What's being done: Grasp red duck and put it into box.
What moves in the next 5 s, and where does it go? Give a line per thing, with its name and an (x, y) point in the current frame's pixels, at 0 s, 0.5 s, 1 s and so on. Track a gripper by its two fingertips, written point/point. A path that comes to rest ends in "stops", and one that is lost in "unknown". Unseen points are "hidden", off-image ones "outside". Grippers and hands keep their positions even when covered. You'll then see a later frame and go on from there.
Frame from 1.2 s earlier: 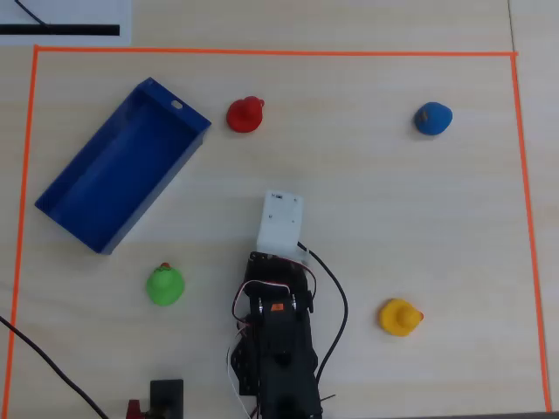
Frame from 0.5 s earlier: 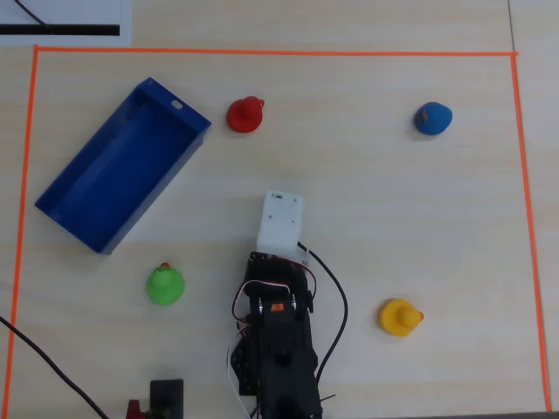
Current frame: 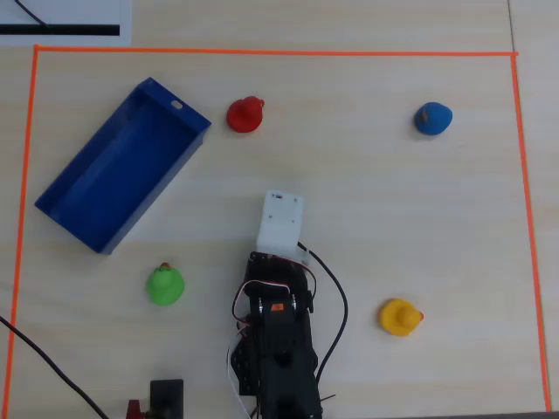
red duck: (245, 114) (245, 114) (245, 114) (245, 114) (245, 114) (245, 114) (245, 114) (245, 114) (245, 115) (248, 117) (215, 118)
gripper: (271, 259)/(271, 259) (271, 259)/(271, 259) (271, 259)/(271, 259) (271, 259)/(271, 259) (270, 259)/(270, 259) (274, 257)/(273, 257) (288, 170)/(249, 153) (266, 117)/(228, 97) (272, 115)/(236, 96) (272, 117)/(242, 101) (256, 112)/(250, 108)

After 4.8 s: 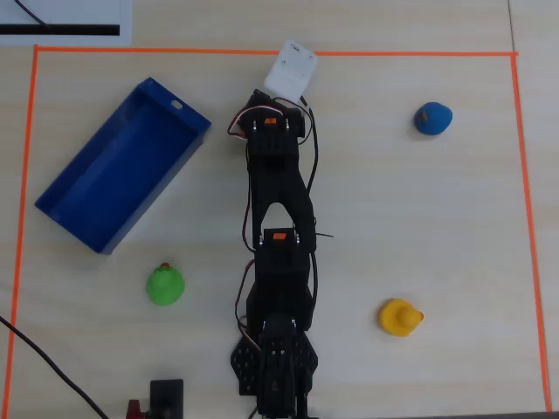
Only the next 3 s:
red duck: (253, 120) (157, 115) hidden (113, 210) (121, 205) stops
gripper: (268, 115)/(262, 111) (176, 115)/(169, 110) (132, 187)/(125, 184) (131, 196)/(95, 181) (232, 128)/(232, 128) (270, 201)/(270, 201) (274, 250)/(274, 250)

